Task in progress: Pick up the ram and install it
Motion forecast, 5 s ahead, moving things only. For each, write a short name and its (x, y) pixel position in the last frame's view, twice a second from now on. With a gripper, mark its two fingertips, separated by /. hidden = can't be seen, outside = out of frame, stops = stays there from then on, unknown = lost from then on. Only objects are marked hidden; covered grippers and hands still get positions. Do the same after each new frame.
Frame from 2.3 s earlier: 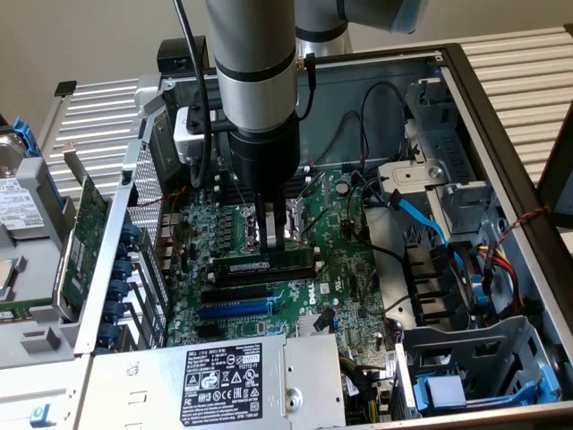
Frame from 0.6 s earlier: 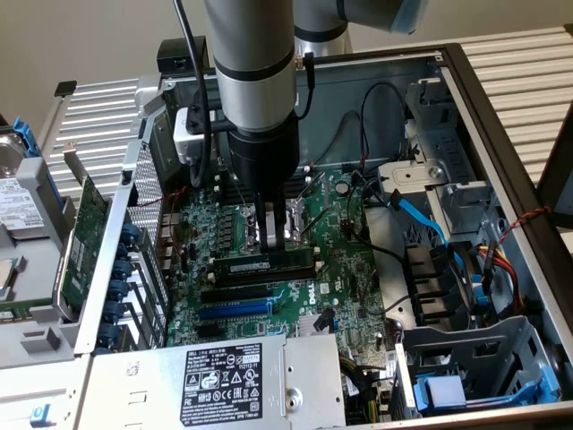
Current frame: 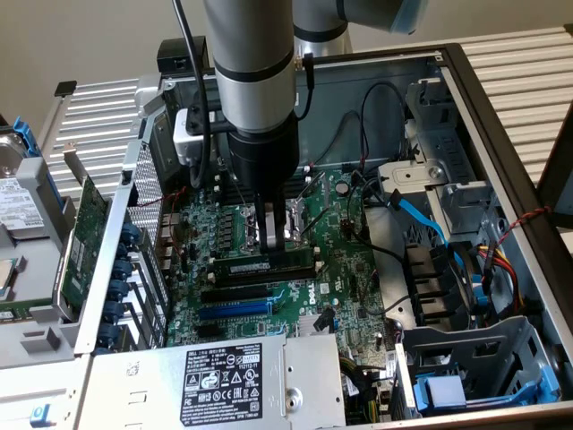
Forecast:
black robot gripper: (277, 269)/(276, 264) (277, 269)/(276, 264) (277, 269)/(276, 265) (277, 271)/(276, 267) (277, 273)/(276, 267) (277, 273)/(276, 263) (275, 269)/(274, 256) (274, 263)/(272, 251) (272, 260)/(270, 249) stops

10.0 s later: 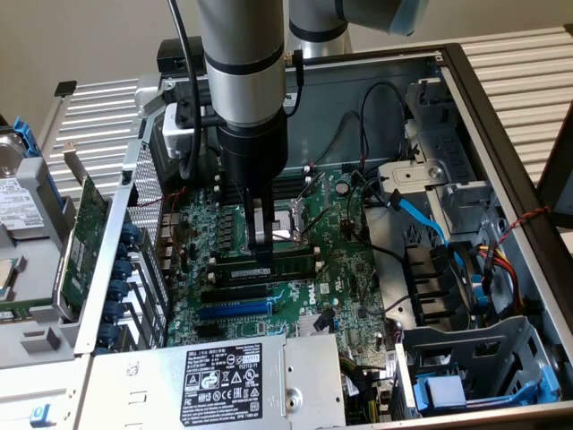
black robot gripper: (265, 263)/(264, 259) (265, 264)/(264, 259) (265, 265)/(264, 260) (265, 265)/(264, 261) (264, 257)/(263, 252) (263, 253)/(262, 248) stops

